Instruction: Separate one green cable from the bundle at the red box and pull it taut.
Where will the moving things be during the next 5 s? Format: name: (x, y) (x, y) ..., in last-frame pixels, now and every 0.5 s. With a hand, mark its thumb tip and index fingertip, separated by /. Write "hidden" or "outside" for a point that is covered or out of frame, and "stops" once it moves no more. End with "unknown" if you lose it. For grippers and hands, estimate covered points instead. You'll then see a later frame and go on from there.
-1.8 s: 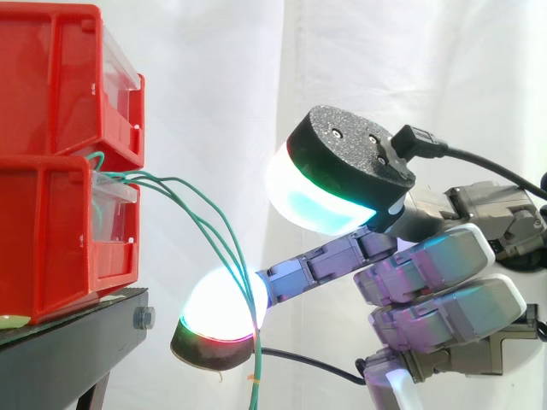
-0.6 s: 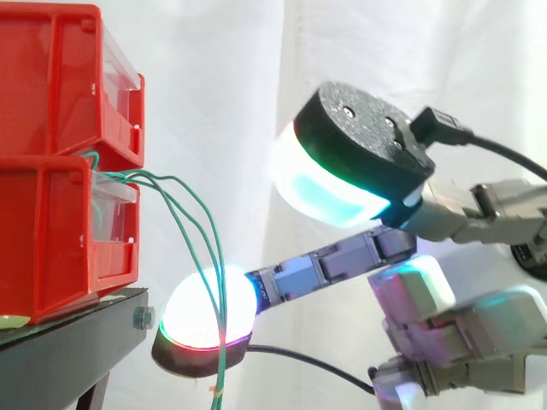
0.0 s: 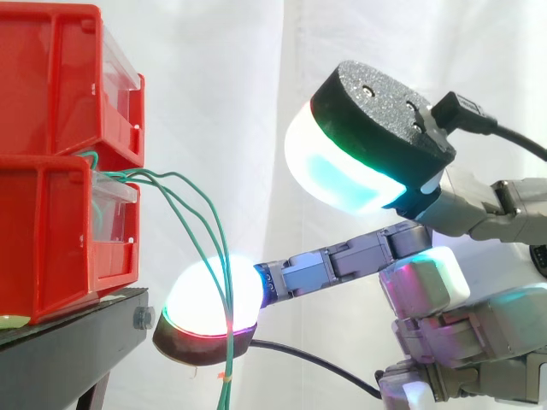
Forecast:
green cable: (224, 244) (225, 227) (238, 228) (256, 232) (259, 244) (265, 249) (274, 244) (284, 240) (292, 235) (302, 229) (312, 224)
green cable: (217, 248) (220, 239) (233, 237) (249, 237) (252, 247) (259, 251) (268, 246) (278, 241) (288, 237) (298, 229) (308, 221)
green cable: (203, 257) (211, 246) (224, 250) (238, 256) (242, 259) (248, 260) (260, 256) (272, 253) (283, 248) (230, 260) (168, 274)
robot hand with glowing fingertips: (297, 155)/(186, 286) (336, 91)/(175, 279) (351, 95)/(179, 304) (361, 115)/(186, 337) (352, 190)/(235, 372) (351, 230)/(272, 392) (361, 219)/(288, 389) (370, 208)/(304, 386) (379, 195)/(317, 374) (383, 176)/(324, 349) (388, 155)/(332, 323)

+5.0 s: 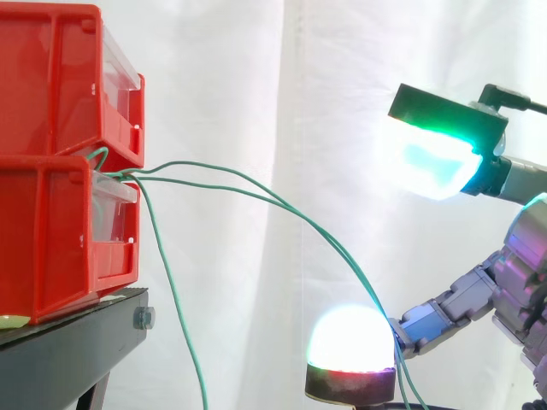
green cable: (312, 224) (324, 212) (334, 212) (337, 213) (342, 216) (351, 201) (353, 195) (351, 205) (349, 215) (346, 204) (356, 176)
green cable: (308, 221) (317, 209) (326, 208) (328, 208) (331, 216) (348, 206) (325, 211) (271, 236) (217, 261) (232, 259) (223, 261)
green cable: (168, 274) (163, 274) (141, 276) (141, 276) (150, 276) (154, 276) (156, 277) (153, 277) (150, 277) stops
robot hand with glowing fingertips: (388, 155)/(332, 323) (376, 180)/(345, 285) (366, 213)/(355, 265) (366, 197)/(358, 260) (366, 206)/(364, 256) (378, 230)/(379, 250) (386, 230)/(387, 247) (385, 227)/(388, 245) (385, 224)/(390, 243) (381, 216)/(386, 235) (368, 188)/(371, 205)

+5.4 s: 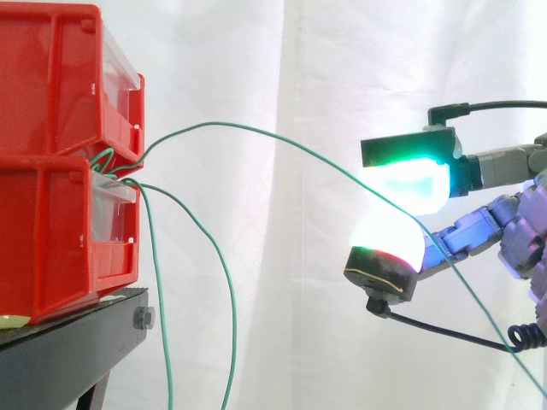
green cable: (356, 180) (344, 166) (332, 152) (335, 128) (337, 122) (337, 123) (337, 124) (337, 125) (338, 126) (338, 127) (350, 177)
robot hand with glowing fingertips: (371, 195)/(376, 214) (367, 189)/(371, 208) (363, 184)/(365, 202) (346, 143)/(348, 163) (342, 133)/(344, 153) (342, 133)/(344, 153) (342, 134)/(344, 155) (343, 136)/(344, 156) (343, 136)/(344, 157) (343, 137)/(345, 158) (379, 207)/(383, 225)

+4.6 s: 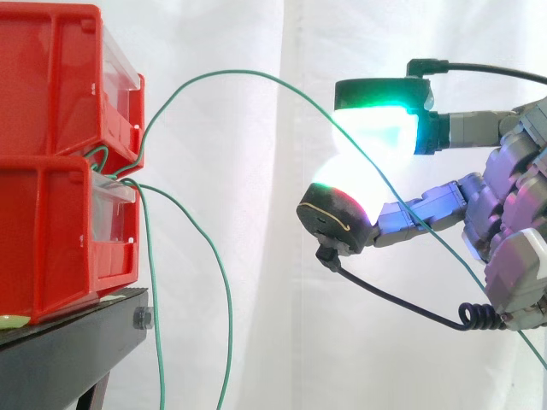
green cable: (338, 127) (347, 173) (337, 155) (329, 154) (327, 162) (326, 145) (319, 105) (317, 95) stops
robot hand with glowing fingertips: (344, 138)/(345, 158) (389, 204)/(392, 223) (437, 196)/(438, 216) (483, 198)/(487, 218) (508, 187)/(509, 208) (501, 172)/(502, 192) (485, 131)/(484, 148) (480, 119)/(478, 136) stops

